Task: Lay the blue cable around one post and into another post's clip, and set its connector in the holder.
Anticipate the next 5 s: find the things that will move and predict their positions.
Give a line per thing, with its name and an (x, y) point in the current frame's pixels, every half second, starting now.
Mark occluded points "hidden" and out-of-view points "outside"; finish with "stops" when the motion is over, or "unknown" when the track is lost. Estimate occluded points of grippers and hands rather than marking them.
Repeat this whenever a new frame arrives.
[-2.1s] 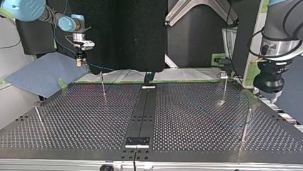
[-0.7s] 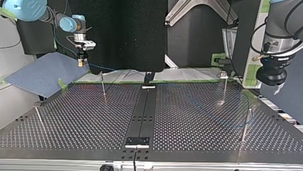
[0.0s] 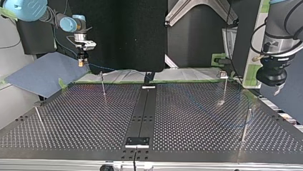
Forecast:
robot's left gripper: (269, 88) (268, 92) (262, 102) (242, 107) (201, 102) (176, 86) (157, 67) (154, 54) (155, 49) (145, 53) (143, 55)

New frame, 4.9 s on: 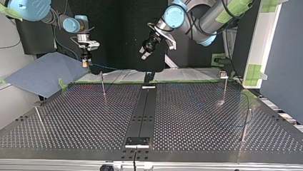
robot's left gripper: (143, 55) (143, 56) (140, 60) (139, 60) (133, 60) (133, 58) (135, 53) (129, 57) (131, 64) (134, 63) (137, 69)

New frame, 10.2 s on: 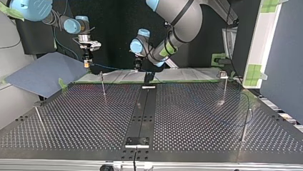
robot's left gripper: (136, 72) (136, 72) (135, 72) (134, 72) (134, 72) (134, 72) (134, 72) (131, 69) (125, 70) (123, 68) (121, 70)
robot's right gripper: (89, 64) (88, 64) (88, 65) (87, 65) (88, 64) (88, 64) (88, 64) (86, 64) (83, 63) (79, 62) (76, 62)

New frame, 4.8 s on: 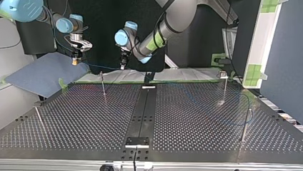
robot's left gripper: (122, 69) (119, 68) (116, 66) (114, 64) (116, 65) (117, 66) (117, 67) (117, 69) stops
robot's right gripper: (77, 62) (76, 63) (73, 64) (71, 65) (71, 65) (71, 66) stops

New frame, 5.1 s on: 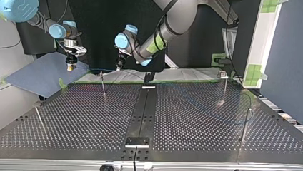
robot's left gripper: (118, 70) (118, 71) (117, 71) (117, 72) (118, 73) (118, 74) (118, 75) (118, 77) (117, 77) (113, 73) (114, 71)
robot's right gripper: (72, 68) (72, 68) (71, 68) (71, 69) (71, 70) (70, 70) (70, 71) (70, 72) (70, 72) (75, 73) (76, 73)

